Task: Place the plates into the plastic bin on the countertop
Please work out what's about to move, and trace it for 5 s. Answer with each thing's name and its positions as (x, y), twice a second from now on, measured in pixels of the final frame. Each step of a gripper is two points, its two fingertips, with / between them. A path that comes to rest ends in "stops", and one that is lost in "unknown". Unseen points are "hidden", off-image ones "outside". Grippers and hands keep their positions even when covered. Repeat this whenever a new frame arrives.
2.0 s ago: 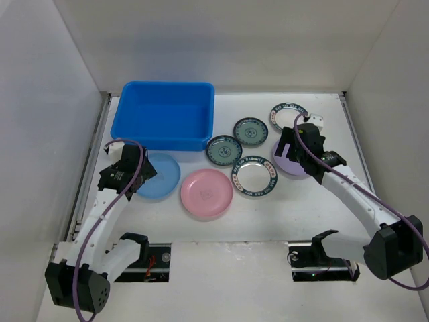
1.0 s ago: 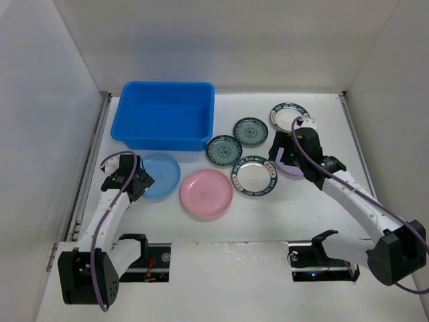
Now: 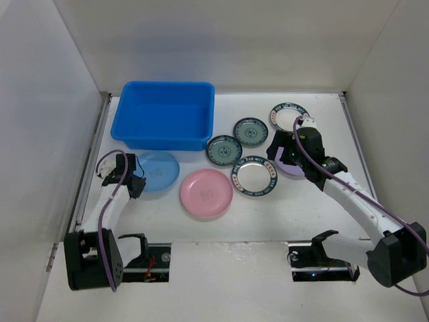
blue plastic plate: (155, 172) (134, 147) (149, 110) (161, 108) (169, 114) stops
pink plastic plate: (206, 193) (206, 193) (206, 193) (206, 193) (206, 193) (206, 193) (205, 194) (198, 189) (193, 121) (185, 88) (175, 94)
robot's left gripper: (139, 189)/(140, 188) (112, 182)/(113, 181) (130, 121)/(131, 120) (146, 112)/(147, 111) (148, 121)/(152, 118) (135, 111)/(153, 97) (126, 115)/(148, 100) (114, 158)/(138, 143) (117, 180)/(139, 164) (126, 188)/(148, 173) (130, 191)/(152, 177)
robot's right gripper: (268, 150)/(289, 153) (265, 149)/(286, 153) (261, 149)/(281, 153) (238, 173)/(258, 170) (230, 193)/(247, 188) (226, 198)/(237, 195) (226, 200)/(230, 199) (223, 196)/(224, 196) (223, 96)/(224, 96) (210, 98)/(210, 98) (196, 96)/(197, 96)

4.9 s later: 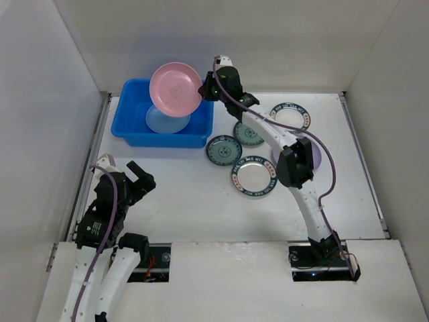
pink plastic plate: (176, 90) (171, 109) (168, 117) stops
purple plastic plate: (297, 155) (297, 155) (297, 155) (297, 155) (297, 155) (298, 153) (244, 89) (182, 104) (171, 115) stops
robot's left gripper: (130, 190)/(151, 176) (130, 194)/(151, 180) (133, 194)/(155, 181) (146, 188)/(167, 176) (149, 185)/(169, 173) (148, 185)/(167, 172) (148, 186)/(168, 172) (146, 184)/(166, 171) (146, 187)/(165, 174) (147, 190)/(165, 177) (154, 190)/(174, 178)
robot's right gripper: (199, 90)/(200, 90) (187, 106)/(191, 105) (209, 93)/(225, 93) (304, 154)/(317, 164) (310, 169)/(318, 181) (313, 170)/(313, 170) (274, 103)/(274, 103) (205, 103)/(205, 103) (188, 108)/(191, 108) (194, 107)/(205, 108) (260, 159)/(271, 164)

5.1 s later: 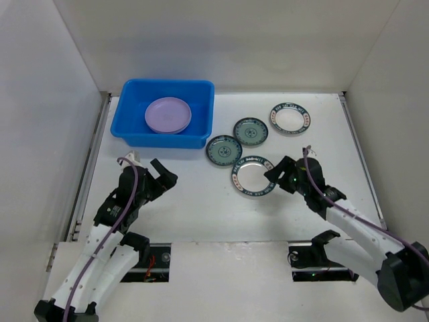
white plate with green lettered rim: (254, 176) (254, 176) (254, 176) (253, 173) (262, 146) (216, 119) (176, 112) (174, 111) (171, 111) (168, 115) (168, 115)
robot's right gripper: (265, 173)/(276, 179) (273, 190)/(283, 199) (269, 184)/(274, 190) (271, 181)/(271, 181) (282, 152)/(282, 152) (228, 113)/(228, 113) (194, 110)/(194, 110) (184, 104)/(184, 104) (182, 104)/(186, 105) (193, 98)/(203, 100) (289, 117)/(300, 125)

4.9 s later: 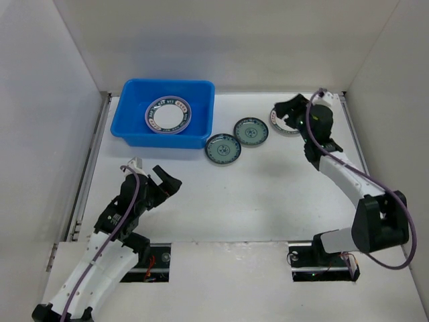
white plate with green lettered rim: (290, 118) (290, 118) (290, 118) (288, 117) (286, 103) (226, 77) (184, 89) (174, 105) (168, 114) (164, 118) (164, 118)
robot's right gripper: (276, 104)/(287, 110) (301, 136)/(307, 146) (300, 127)/(304, 137) (299, 128)/(299, 131) (298, 116)/(298, 116) (254, 76)/(254, 76) (196, 93)/(196, 93) (191, 102)/(192, 102) (181, 107)/(186, 108) (193, 94)/(205, 94) (261, 129)/(271, 136)

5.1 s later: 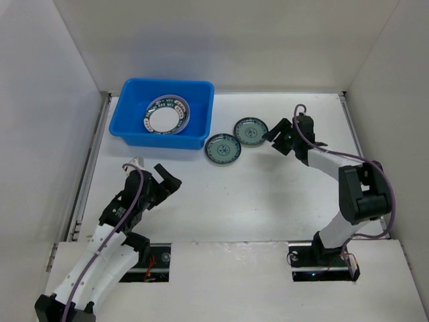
small green patterned plate: (251, 131) (250, 130) (250, 129) (251, 117) (238, 78) (198, 96) (189, 120) (188, 127) stops
robot's right gripper: (263, 136)/(272, 144) (261, 140)/(267, 147) (262, 135)/(263, 135) (269, 128)/(269, 128) (257, 80)/(257, 80) (204, 111)/(204, 111) (201, 114)/(203, 114) (223, 107)/(233, 109) (246, 156)/(254, 162) (239, 151)/(244, 157) (239, 152)/(239, 152)

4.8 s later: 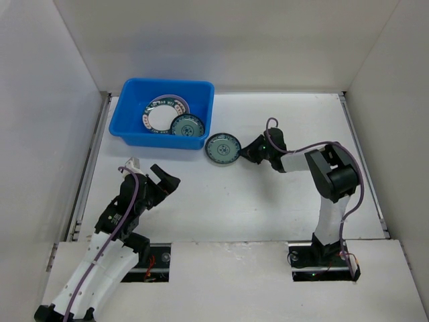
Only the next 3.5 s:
small green patterned plate: (223, 148) (238, 138) (231, 90) (184, 120) (188, 127) stops
robot's left gripper: (161, 192)/(178, 179) (161, 193)/(178, 180) (162, 192)/(180, 179) (162, 194)/(179, 181) (161, 195)/(178, 182) (156, 204)/(176, 191) (140, 200)/(159, 185) (129, 193)/(148, 175)
robot's right gripper: (239, 152)/(240, 153) (255, 143)/(255, 143) (250, 94)/(250, 94) (201, 118)/(201, 118) (194, 111)/(208, 111) (253, 107)/(277, 109) (331, 156)/(353, 168) (323, 161)/(346, 170)

